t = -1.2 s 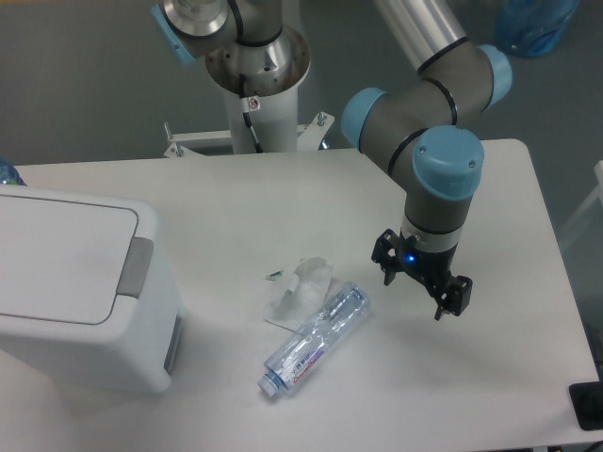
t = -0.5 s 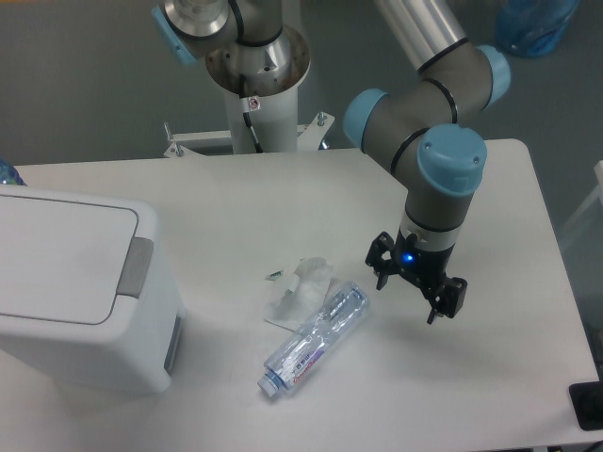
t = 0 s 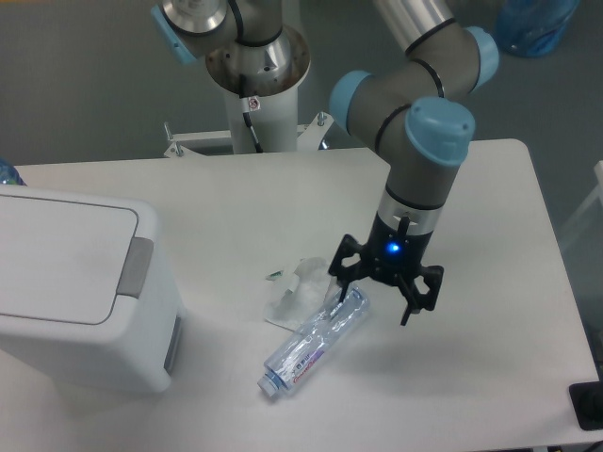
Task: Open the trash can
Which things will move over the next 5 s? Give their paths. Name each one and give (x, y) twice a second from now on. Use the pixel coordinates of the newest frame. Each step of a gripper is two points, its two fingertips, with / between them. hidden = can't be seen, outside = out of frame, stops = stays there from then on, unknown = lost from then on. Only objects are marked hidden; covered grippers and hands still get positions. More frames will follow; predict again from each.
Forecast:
gripper: (393, 324)/(336, 302) (327, 353)/(259, 333) (242, 357)/(168, 334) (215, 317)/(139, 293) (216, 307)/(143, 285) (219, 306)/(148, 286) (216, 299)/(145, 279) (212, 294)/(141, 273) (211, 295)/(141, 275) (210, 295)/(138, 274) (274, 296)/(198, 279)

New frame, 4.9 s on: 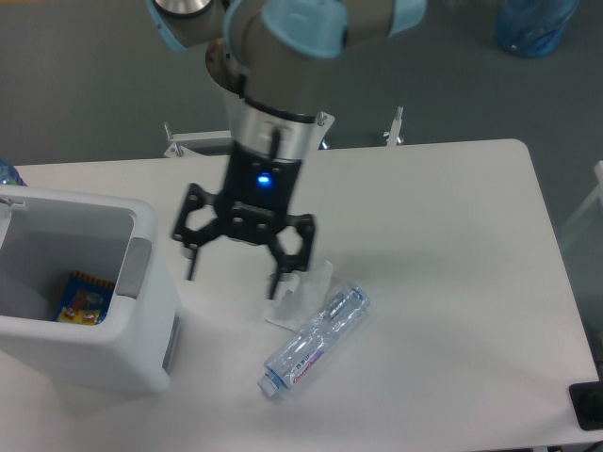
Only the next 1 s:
gripper: (262, 296)/(187, 278) (367, 316)/(294, 302) (448, 329)/(381, 316)

